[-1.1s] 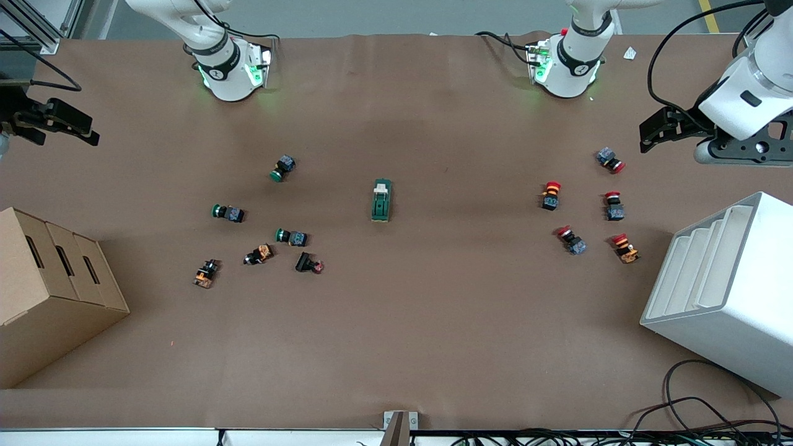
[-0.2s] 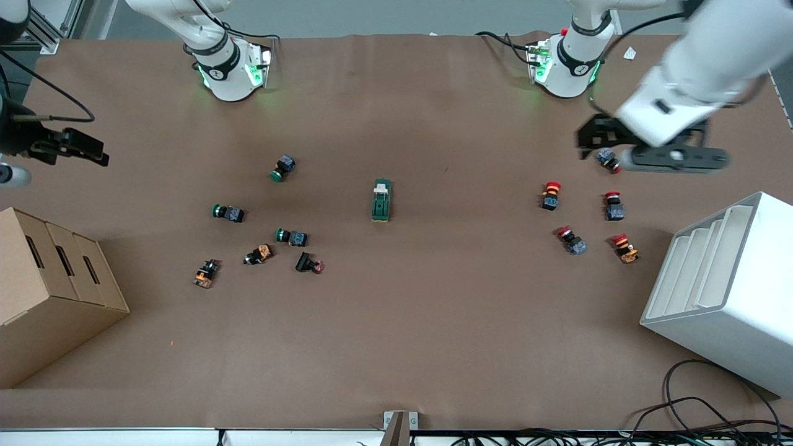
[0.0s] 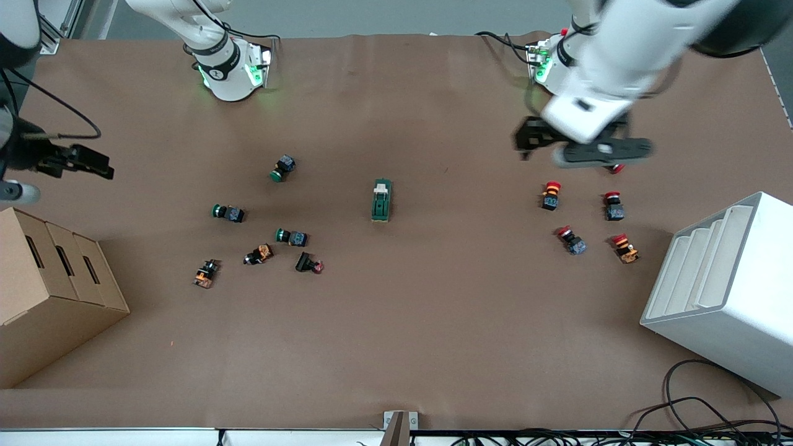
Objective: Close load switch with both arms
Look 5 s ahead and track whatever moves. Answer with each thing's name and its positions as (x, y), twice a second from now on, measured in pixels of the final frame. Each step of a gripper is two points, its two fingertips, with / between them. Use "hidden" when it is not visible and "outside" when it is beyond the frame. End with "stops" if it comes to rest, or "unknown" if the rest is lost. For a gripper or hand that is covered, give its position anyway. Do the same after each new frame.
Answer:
white load switch lever: (380, 191) (380, 191) (380, 191) (380, 191) (380, 191) (380, 191) hidden hidden hidden (380, 197) (379, 207)
robot's left gripper: (524, 156)/(572, 153) (406, 151)/(444, 138) (374, 161)/(406, 148) (368, 177)/(398, 169) (365, 181)/(393, 178) (367, 184)/(395, 184) stops
robot's right gripper: (64, 174)/(111, 175) (87, 201)/(130, 200) (147, 201)/(182, 207) (259, 204)/(289, 214) (336, 196)/(364, 205) (364, 189)/(390, 198) (380, 183)/(405, 192) (385, 180)/(410, 190) (385, 181)/(410, 192) (384, 192)/(409, 202) (380, 205)/(405, 216)

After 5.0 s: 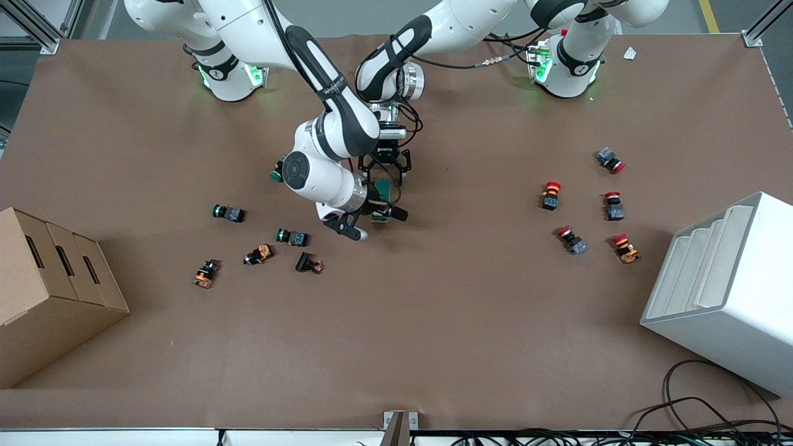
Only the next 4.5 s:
robot's left gripper: (370, 185)/(399, 185) (370, 185)/(399, 186) (370, 186)/(399, 186) (371, 187)/(401, 185) (357, 183)/(393, 178) (393, 189)/(437, 185) (492, 187)/(541, 184) (620, 170)/(673, 169) (668, 140)/(722, 142) (657, 122)/(710, 125)
robot's right gripper: (380, 206)/(405, 216) (382, 214)/(407, 225) (361, 228)/(388, 238) (257, 241)/(290, 245) (131, 235)/(174, 235) (80, 198)/(129, 197) (54, 181)/(104, 182) (29, 176)/(80, 179) (31, 152)/(83, 154) (31, 130)/(81, 131)

